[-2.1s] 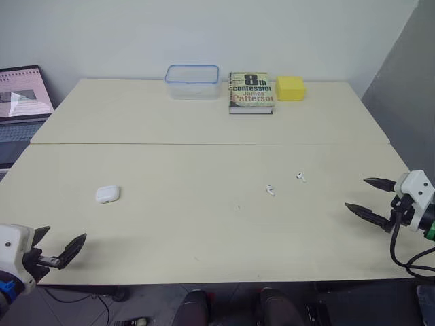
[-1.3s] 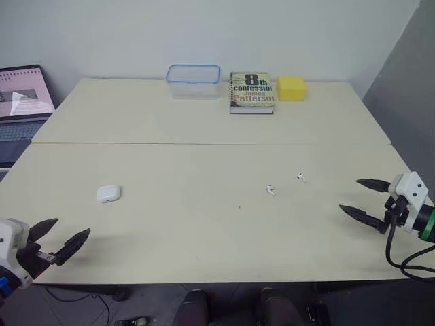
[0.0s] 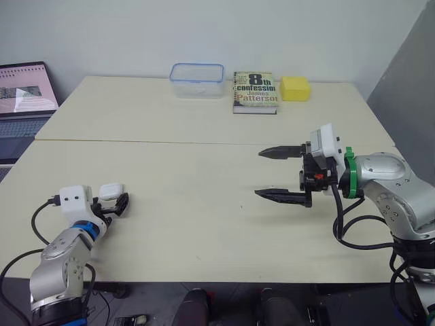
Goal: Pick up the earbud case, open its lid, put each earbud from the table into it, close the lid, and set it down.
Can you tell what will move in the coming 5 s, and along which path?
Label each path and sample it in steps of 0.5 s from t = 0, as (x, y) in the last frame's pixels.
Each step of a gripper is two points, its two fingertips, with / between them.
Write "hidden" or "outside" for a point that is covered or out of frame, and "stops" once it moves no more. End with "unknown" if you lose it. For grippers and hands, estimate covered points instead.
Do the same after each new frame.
white earbud case: (111, 192) (108, 192) (156, 198) (203, 205) (232, 209) (233, 209) (233, 206) (243, 208) (253, 217) (249, 218) (248, 216)
left gripper: (97, 198)/(127, 193) (95, 195)/(121, 190) (147, 195)/(164, 203) (198, 194)/(207, 216) (230, 194)/(233, 225) (231, 194)/(233, 225) (227, 193)/(232, 226) (224, 197)/(231, 231) (232, 203)/(238, 234) (244, 203)/(249, 229) (247, 210)/(250, 227)
right gripper: (258, 154)/(254, 192) (255, 156)/(251, 194) (249, 177)/(242, 207) (243, 199)/(234, 220) (236, 211)/(227, 225) (230, 211)/(224, 221) (230, 211)/(225, 218) (242, 210)/(238, 219) (257, 213)/(255, 227) (252, 213)/(251, 229) (251, 211)/(249, 226)

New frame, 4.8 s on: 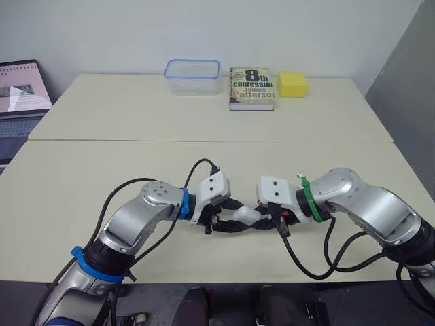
white earbud case: (247, 216) (249, 217) (247, 218) (246, 209) (245, 192) (246, 194) (247, 195) (246, 194) (239, 190) (229, 185) (201, 171)
left gripper: (246, 208)/(249, 227) (247, 213)/(251, 226) (246, 214)/(250, 228) (245, 206)/(250, 217) (245, 191)/(252, 199) (247, 192)/(254, 201) (248, 194)/(255, 203) (247, 194)/(254, 203) (241, 192)/(248, 201) (231, 188)/(239, 195) (204, 174)/(213, 179)
right gripper: (251, 211)/(249, 226) (251, 211)/(250, 226) (257, 210)/(260, 240) (257, 191)/(260, 228) (253, 161)/(254, 200) (252, 163)/(253, 202) (252, 165)/(253, 203) (256, 164)/(256, 202) (266, 159)/(264, 196) (284, 159)/(279, 194) (334, 178)/(321, 208)

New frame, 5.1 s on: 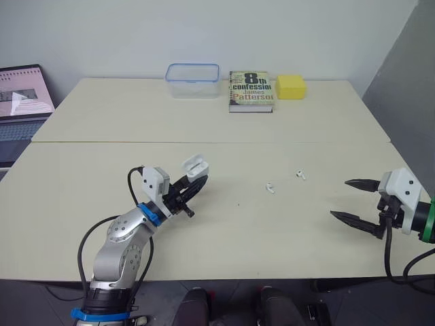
white earbud case: (196, 168) (195, 166) (194, 164) (194, 165) (195, 168) (197, 171) (199, 175) (199, 179) (199, 183) stops
white earbud: (270, 189) (270, 189) (270, 189) (269, 188) (277, 194) (304, 219) (326, 242) (328, 243) (331, 244) (330, 244) (329, 233)
left gripper: (199, 171)/(208, 176) (198, 168)/(207, 172) (197, 166)/(206, 170) (198, 167)/(206, 172) (198, 171)/(207, 175) (200, 174)/(209, 178) (201, 178)/(210, 183) (202, 182)/(210, 187) (203, 186)/(211, 191) stops
right gripper: (344, 182)/(330, 211) (339, 182)/(323, 209) (300, 182)/(284, 202) (270, 184)/(257, 190) (275, 191)/(270, 196) (297, 216)/(297, 223) (317, 236)/(321, 248) (323, 228)/(329, 249) (330, 220)/(337, 250) (326, 232)/(329, 250) (325, 228)/(326, 237)

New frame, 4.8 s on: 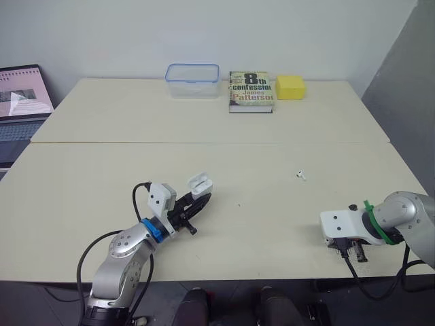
white earbud case: (200, 186) (203, 181) (207, 174) (212, 167) (215, 162) (215, 163) (216, 163) (214, 163) stops
white earbud: (330, 242) (327, 219) (283, 195) (239, 172) (211, 160) (210, 162) (212, 165) (211, 166) (207, 165) (208, 167) (209, 168)
left gripper: (203, 189)/(211, 194) (206, 183)/(215, 188) (210, 177)/(219, 182) (214, 170)/(223, 176) (217, 167)/(226, 173) (217, 167)/(226, 174) (218, 167)/(227, 172) (216, 166)/(225, 170) stops
right gripper: (326, 238)/(328, 246) (324, 215)/(324, 223) (281, 191)/(280, 199) (239, 168)/(235, 175) (211, 156)/(206, 162) (209, 159)/(205, 165) (221, 157)/(207, 171) (278, 166)/(257, 187) (361, 186)/(339, 208) (348, 180)/(326, 197) (311, 167)/(291, 179)

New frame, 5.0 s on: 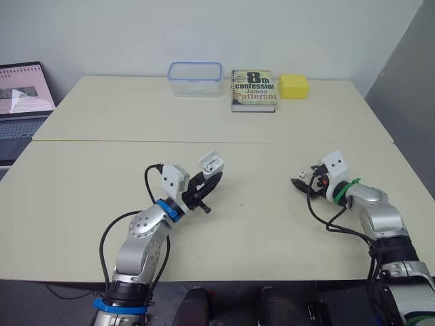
white earbud case: (211, 164) (211, 169) (210, 174) (210, 177) (210, 177) (213, 178) (213, 178) (214, 176) (216, 173) (219, 169) (221, 168)
white earbud: (209, 168) (208, 173) (208, 178) (207, 181) (207, 181) (210, 182) (211, 182) (212, 180) (214, 176) (217, 173) (219, 172)
white earbud: (301, 176) (317, 202) (332, 227) (340, 243) (339, 244) (339, 244) (338, 244) (324, 225) (289, 199) (243, 170) (226, 161)
left gripper: (214, 167)/(223, 172) (214, 172)/(222, 177) (213, 177)/(222, 182) (212, 180)/(221, 185) (213, 180)/(221, 185) (215, 181)/(224, 185) (215, 181)/(224, 185) (216, 179)/(225, 184) (219, 175)/(228, 180) (223, 171)/(232, 177) (225, 171)/(233, 176)
right gripper: (311, 167)/(291, 179) (319, 195)/(308, 206) (328, 223)/(325, 232) (330, 238)/(334, 249) (322, 231)/(332, 255) (331, 231)/(337, 257) (333, 235)/(337, 256) (320, 220)/(321, 233) (287, 194)/(286, 202) (243, 164)/(239, 172) (227, 155)/(222, 163)

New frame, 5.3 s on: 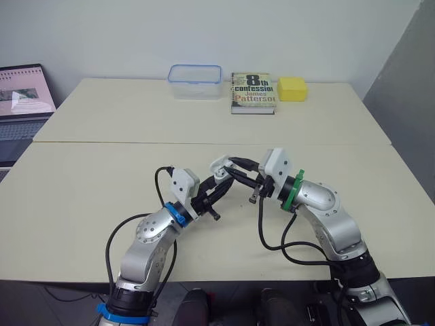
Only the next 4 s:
white earbud case: (222, 169) (234, 181) (256, 206) (260, 212) (259, 213) (258, 214) (253, 208) (246, 209) (241, 212)
white earbud: (220, 173) (230, 183) (250, 207) hidden hidden hidden hidden hidden hidden
white earbud: (228, 164) (240, 179) (263, 208) hidden hidden hidden hidden hidden hidden
left gripper: (225, 172)/(234, 177) (237, 183)/(245, 190) (256, 210)/(263, 221) (259, 215)/(266, 227) (259, 216)/(266, 226) (258, 216)/(265, 225) (255, 212)/(261, 218) (235, 215)/(242, 222) (209, 220)/(220, 232)
right gripper: (228, 158)/(223, 166) (273, 146)/(262, 165) (270, 183)/(268, 188) (266, 194)/(266, 197) (262, 198)/(262, 201) (258, 202)/(258, 206) (264, 191)/(265, 194) (276, 188)/(276, 193) (282, 190)/(281, 198)

